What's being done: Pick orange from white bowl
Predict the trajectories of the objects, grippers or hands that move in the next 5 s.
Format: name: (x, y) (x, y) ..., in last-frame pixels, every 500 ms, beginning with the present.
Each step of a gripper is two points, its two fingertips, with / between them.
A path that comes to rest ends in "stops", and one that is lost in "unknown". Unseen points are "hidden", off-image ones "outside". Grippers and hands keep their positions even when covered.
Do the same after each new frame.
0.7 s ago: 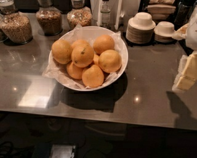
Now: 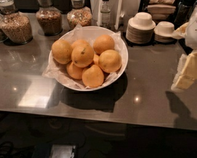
robot gripper: (175, 90)/(172, 36) (157, 87)/(149, 34) (134, 85)/(121, 31) (104, 80)/(90, 26) (91, 76)/(78, 23) (87, 73)/(75, 22) (86, 71)/(76, 24) (86, 72)/(78, 28) (86, 73)/(80, 32) (87, 75)/(83, 35) (90, 76)/(89, 40)

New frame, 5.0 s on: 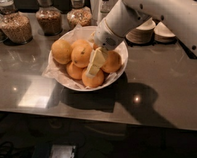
orange with dark blemish: (83, 56) (83, 56) (83, 56) (82, 56) (82, 56) (81, 56) (81, 56) (83, 53) (91, 43) (108, 30) (127, 23)
robot gripper: (90, 76)/(89, 40) (89, 76)/(89, 40) (84, 77)/(85, 41) (78, 79)/(81, 42) (76, 76)/(81, 42) (76, 72)/(81, 43) (75, 69)/(81, 44) (78, 65)/(83, 41) (86, 56)/(88, 31) (104, 45)/(100, 14) (124, 43)/(116, 3)

